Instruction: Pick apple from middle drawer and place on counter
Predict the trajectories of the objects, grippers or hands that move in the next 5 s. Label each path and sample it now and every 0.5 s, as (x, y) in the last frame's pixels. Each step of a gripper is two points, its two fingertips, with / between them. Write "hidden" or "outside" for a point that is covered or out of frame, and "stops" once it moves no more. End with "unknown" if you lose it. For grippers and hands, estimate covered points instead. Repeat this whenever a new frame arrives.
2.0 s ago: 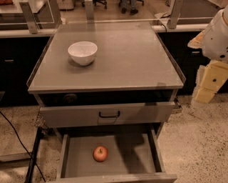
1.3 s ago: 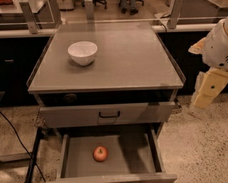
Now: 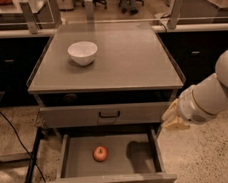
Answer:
robot gripper with yellow fingers: (163, 127)/(163, 118) (159, 132)/(159, 126) (150, 141)/(150, 136) (138, 152)/(138, 147) (136, 153)/(137, 148) (135, 150)/(136, 145) (132, 144)/(133, 140) (125, 146)/(126, 142) (118, 147)/(119, 144) (116, 149)/(117, 146) (113, 152)/(114, 148)

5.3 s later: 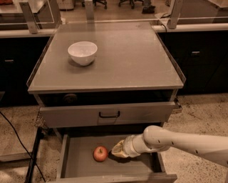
red apple: (100, 154) (100, 154) (100, 154) (107, 152) hidden hidden hidden (141, 149) stops
robot gripper with yellow fingers: (112, 153)/(113, 150) (107, 154)/(108, 151) (103, 155)/(103, 152) (101, 166)/(104, 144) (101, 170)/(105, 141) (102, 170)/(106, 141) (105, 168)/(109, 140) (110, 166)/(113, 138) (118, 164)/(119, 137) (123, 163)/(123, 137) (126, 162)/(127, 135)

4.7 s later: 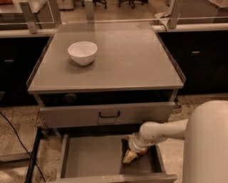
robot gripper with yellow fingers: (124, 162)/(125, 137) (128, 161)/(128, 134) (133, 158)/(133, 130) (138, 156)/(140, 128) (141, 156)/(143, 128) (142, 157)/(145, 130) (140, 158)/(144, 131) (140, 158)/(143, 132) (139, 158)/(142, 134) (139, 155)/(141, 137) (137, 155)/(138, 138)

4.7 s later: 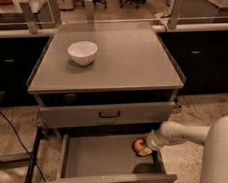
red apple: (140, 146) (138, 147) (135, 148) (133, 148) (132, 146) (131, 144) (130, 139) (130, 135) (130, 122) (128, 97) (128, 89)
robot gripper with yellow fingers: (139, 154)/(140, 138) (136, 156)/(138, 138) (134, 158)/(135, 139) (131, 159)/(132, 138) (131, 157)/(131, 136) (130, 155)/(130, 133) (130, 153)/(128, 127) (130, 149)/(128, 122) (128, 137)/(128, 109) (125, 112)/(127, 83) (125, 103)/(128, 76)

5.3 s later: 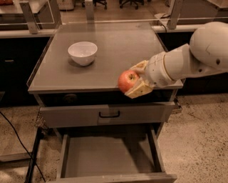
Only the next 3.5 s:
red apple: (129, 81) (122, 70) (116, 59) (116, 61) (117, 65) (117, 68) (118, 70) (118, 70)
robot gripper with yellow fingers: (126, 95)/(130, 69) (120, 82)/(123, 59) (114, 70)/(117, 49) (114, 71)/(117, 51) (115, 74)/(118, 55) (115, 77)/(119, 58) (115, 80)/(119, 61) (115, 80)/(119, 60)

